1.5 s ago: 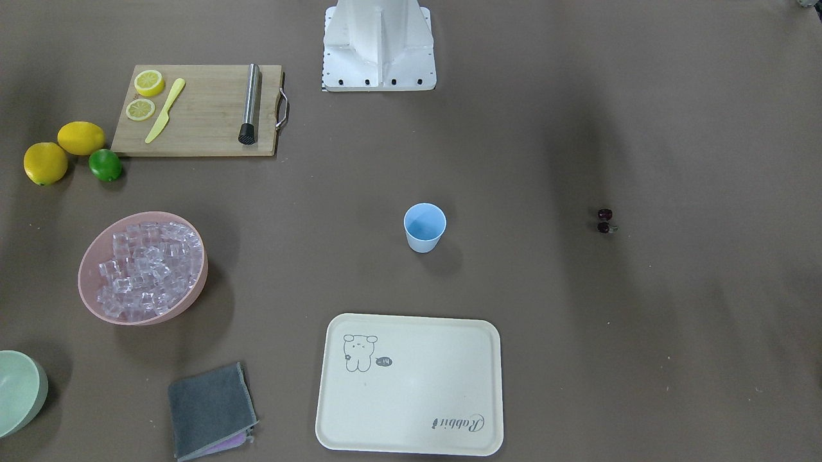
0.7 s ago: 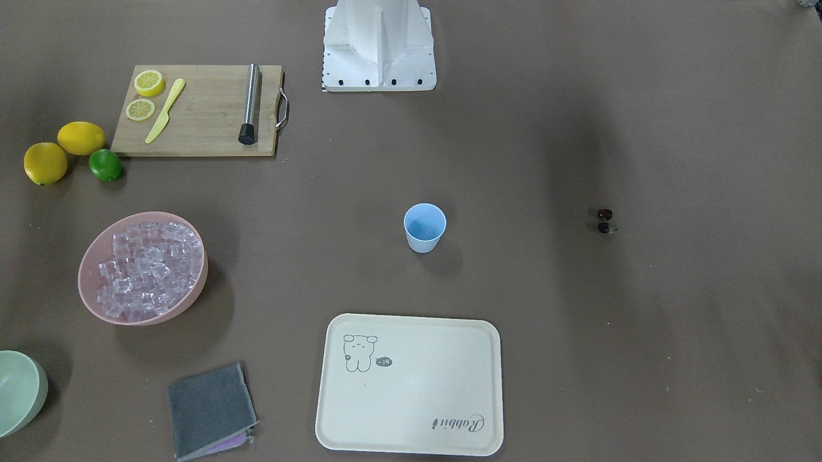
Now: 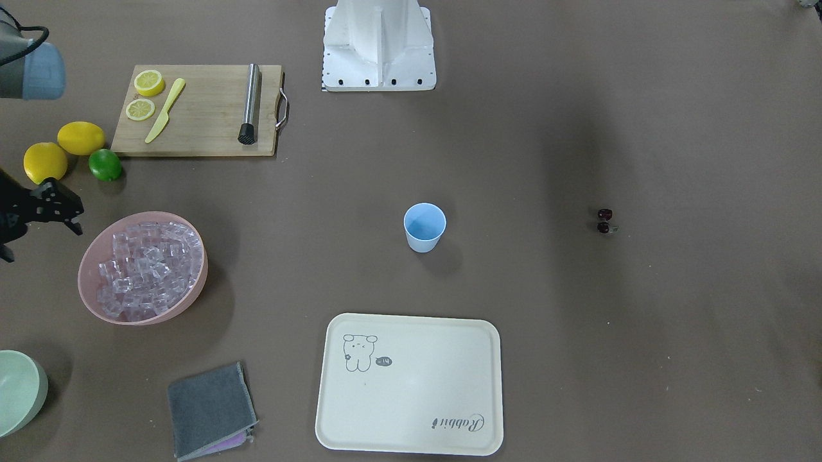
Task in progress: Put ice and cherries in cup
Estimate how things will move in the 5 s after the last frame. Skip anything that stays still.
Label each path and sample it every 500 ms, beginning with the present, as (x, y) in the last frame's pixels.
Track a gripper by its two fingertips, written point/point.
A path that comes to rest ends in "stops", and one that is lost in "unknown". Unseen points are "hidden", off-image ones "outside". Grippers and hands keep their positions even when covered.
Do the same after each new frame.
clear ice cube: (153, 254) (153, 254) (153, 254) (153, 254) (153, 254) (157, 254) (207, 249) (257, 244) (340, 219) (426, 191) (426, 198)
robot's right gripper: (75, 232)/(12, 257) (142, 226)/(91, 254) (156, 240)/(109, 268) (161, 248)/(118, 272) (163, 250)/(128, 269) (160, 255)/(137, 267) (155, 259)/(131, 272) (269, 235)/(244, 241) (389, 196)/(366, 199) (435, 189)/(413, 191) (436, 197)/(414, 199)

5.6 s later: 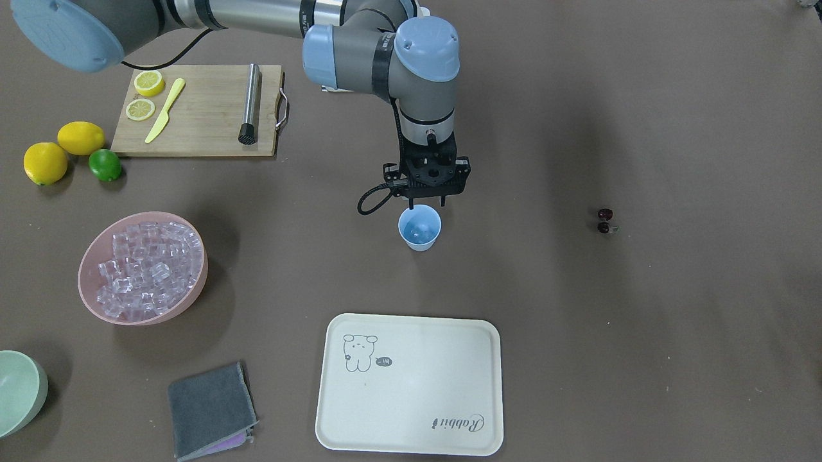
clear ice cube: (159, 271) (159, 271) (159, 271) (159, 271) (159, 271) (159, 271) (159, 271) (158, 270) (163, 265) (281, 234) (391, 211)
robot's right gripper: (441, 204)/(411, 206) (412, 208)/(365, 213) (257, 216)/(210, 226) (162, 267)/(120, 279) (155, 276)/(122, 288) (159, 267)/(127, 280) (172, 262)/(146, 274) (168, 265)/(155, 271) (163, 262)/(149, 268) (282, 226)/(268, 230) (399, 205)/(386, 207)

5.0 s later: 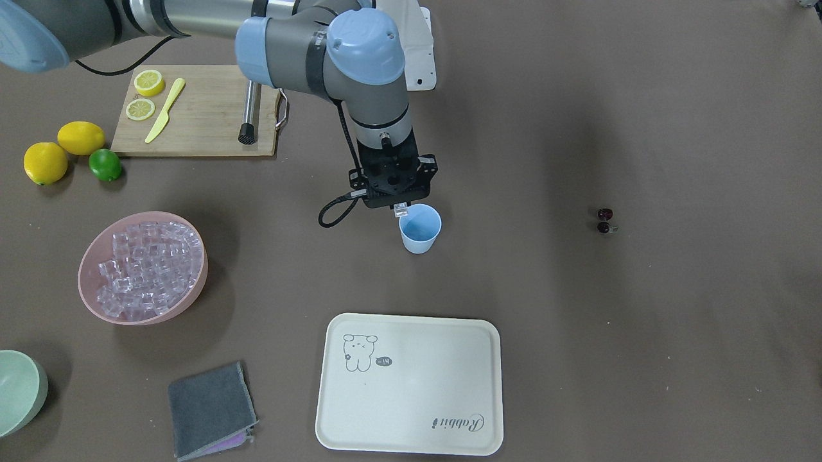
clear ice cube: (401, 209) (415, 212) (414, 223) stops
robot's left gripper: outside outside outside outside outside outside/(798, 194) (763, 213)/(714, 207) (681, 224)/(634, 218) (632, 233)/(591, 224) (614, 232)/(590, 226) (604, 228)/(594, 226)
robot's right gripper: (404, 204)/(391, 206) (424, 201)/(411, 204) (432, 200)/(392, 209) (324, 259)/(268, 272) outside outside outside outside outside outside outside

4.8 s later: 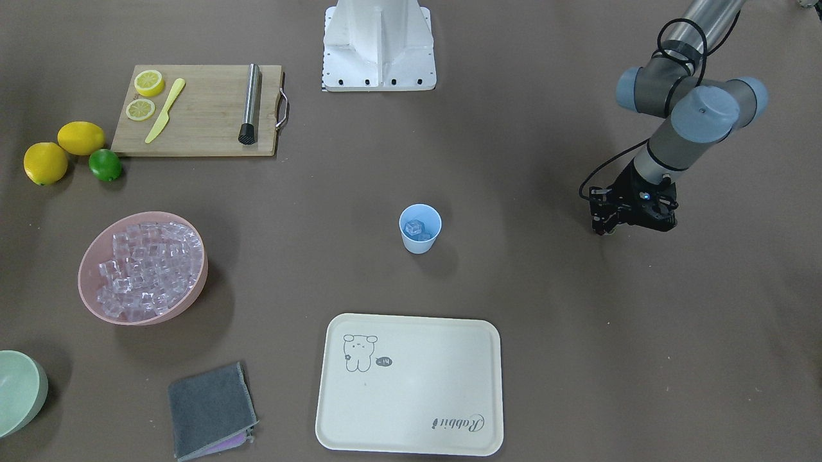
pair of dark cherries: (604, 222) (599, 226) (544, 227) (485, 228) (425, 230) stops
robot's left gripper: (605, 230)/(594, 227) (609, 227)/(599, 224) (558, 230)/(547, 228) (450, 220)/(438, 219) (431, 213)/(417, 212) (481, 215)/(433, 213) (691, 250)/(641, 253) outside outside outside outside

